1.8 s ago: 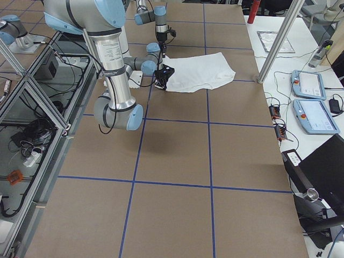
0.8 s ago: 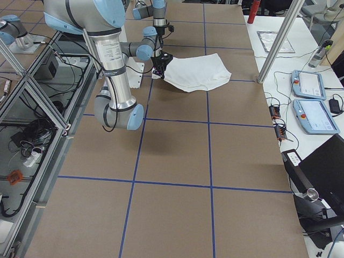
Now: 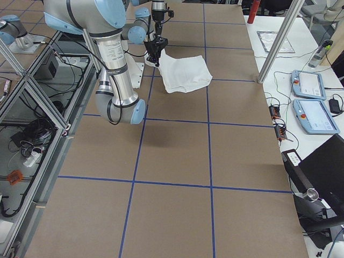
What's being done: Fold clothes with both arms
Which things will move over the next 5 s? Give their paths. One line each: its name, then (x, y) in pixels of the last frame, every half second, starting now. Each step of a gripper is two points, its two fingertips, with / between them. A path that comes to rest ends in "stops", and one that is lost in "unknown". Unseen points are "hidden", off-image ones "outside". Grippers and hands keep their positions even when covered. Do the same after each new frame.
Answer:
white shirt: (184, 72) (188, 72) (192, 71) (193, 71) stops
robot's left gripper: (163, 43)/(163, 43) (184, 42)/(184, 42) (196, 46)/(196, 46) (204, 53)/(204, 53) (206, 54)/(207, 56) (206, 41)/(206, 46) (206, 37)/(206, 42) (206, 36)/(206, 41) stops
robot's right gripper: (161, 67)/(161, 67) (182, 64)/(182, 64) (197, 67)/(197, 67) (203, 72)/(203, 72) (205, 70)/(204, 72) (203, 61)/(199, 69) (194, 63)/(192, 70) (198, 70)/(197, 76) (213, 74)/(213, 80) (223, 70)/(223, 76) (216, 67)/(216, 74)

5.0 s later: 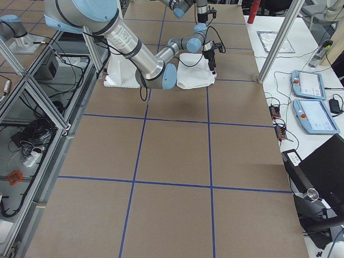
robot's left gripper: (204, 35)/(203, 40) (204, 35)/(203, 40) (204, 35)/(203, 39) (204, 35)/(203, 39) (204, 35)/(203, 39) (204, 35)/(203, 39) (203, 35)/(203, 39) (203, 35)/(203, 39) (203, 35)/(203, 39) (202, 33)/(201, 38) (196, 25)/(194, 29)
robot's right gripper: (216, 67)/(215, 74) (211, 76)/(211, 82) (216, 84)/(217, 88) (218, 82)/(220, 86) (205, 76)/(206, 83) (190, 73)/(189, 81) (185, 76)/(183, 83) (181, 77)/(180, 84) (181, 75)/(180, 83) (192, 70)/(192, 78) (202, 89)/(206, 99)

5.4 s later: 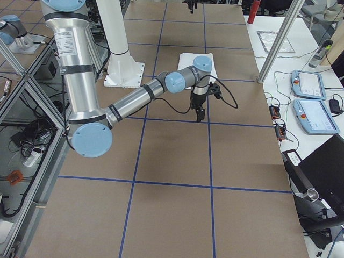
robot's left gripper: (195, 8)/(191, 13) outside outside stops
robot's right gripper: (192, 111)/(197, 123) (176, 139)/(180, 154) (163, 154)/(166, 171) (162, 156)/(164, 174) (162, 156)/(164, 174) stops

